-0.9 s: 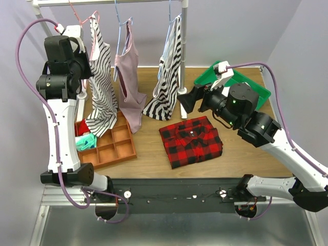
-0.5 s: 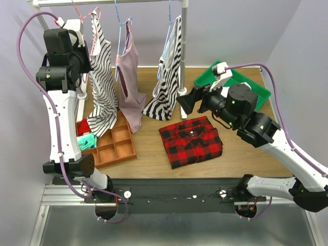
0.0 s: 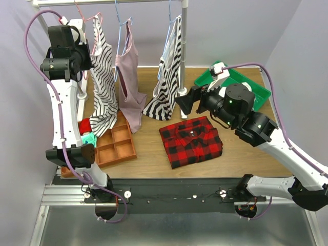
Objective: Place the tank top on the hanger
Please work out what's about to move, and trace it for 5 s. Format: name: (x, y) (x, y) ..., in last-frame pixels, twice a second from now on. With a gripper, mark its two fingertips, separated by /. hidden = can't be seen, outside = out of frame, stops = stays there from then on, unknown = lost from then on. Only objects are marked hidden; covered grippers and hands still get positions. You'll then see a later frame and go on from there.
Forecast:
thin-striped black and white tank top: (104, 87) (105, 89) (105, 91) (105, 90) (105, 90) (105, 90) (105, 85) (104, 77) (104, 74) stops
pink hanger: (91, 36) (90, 40) (88, 42) (93, 45) (93, 45) (93, 45) (92, 44) stops
robot's left gripper: (89, 61)/(89, 61) (91, 65)/(91, 65) (80, 66)/(96, 64) (73, 77)/(95, 74) (90, 125)/(105, 119) (97, 123)/(106, 117) (102, 107)/(109, 101) (107, 91)/(114, 85) (106, 91)/(114, 84) (98, 108)/(109, 98) (124, 121)/(138, 117)
robot's right gripper: (176, 98)/(192, 91) (173, 101)/(190, 94) (173, 102)/(189, 95) (172, 104)/(188, 97) (174, 111)/(190, 105) (174, 112)/(189, 106) (175, 111)/(192, 105) (174, 108)/(191, 101) (173, 107)/(190, 100) (173, 112)/(190, 106) (180, 116)/(196, 112)

